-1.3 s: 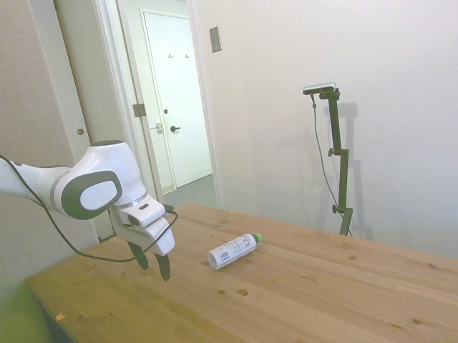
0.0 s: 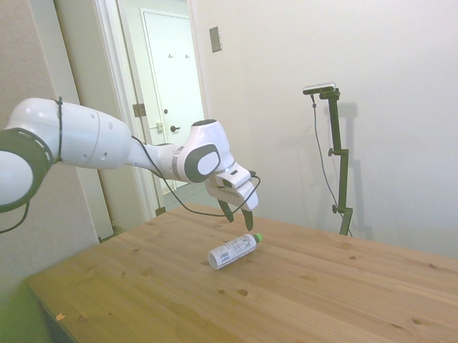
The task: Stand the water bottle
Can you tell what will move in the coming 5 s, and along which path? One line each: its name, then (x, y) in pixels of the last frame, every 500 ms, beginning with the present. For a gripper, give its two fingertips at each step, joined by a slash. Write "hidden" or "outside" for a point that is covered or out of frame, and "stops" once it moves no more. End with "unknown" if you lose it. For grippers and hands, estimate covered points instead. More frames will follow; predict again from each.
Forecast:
water bottle with green cap: (234, 251) (234, 251) (234, 251) (234, 251) (234, 251) (233, 251) (231, 233) (229, 214) (237, 217) (251, 220) (264, 224)
gripper: (249, 227)/(233, 220) (261, 228)/(246, 220) (264, 240)/(249, 232) (265, 245)/(250, 237) (263, 245)/(252, 238) (261, 243)/(255, 240) (259, 225)/(255, 223) (240, 190)/(236, 190) (237, 189)/(233, 189) (260, 191)/(255, 190) (265, 196)/(261, 194)

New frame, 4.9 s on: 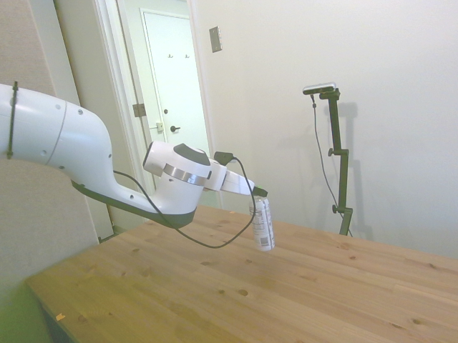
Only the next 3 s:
water bottle with green cap: (262, 222) (265, 225) (267, 226) stops
gripper: (263, 192)/(258, 191) (269, 200)/(265, 199) (271, 201)/(266, 199) (274, 203)/(268, 201) (272, 196)/(259, 190) (242, 205)/(228, 199) (220, 199)/(201, 194)

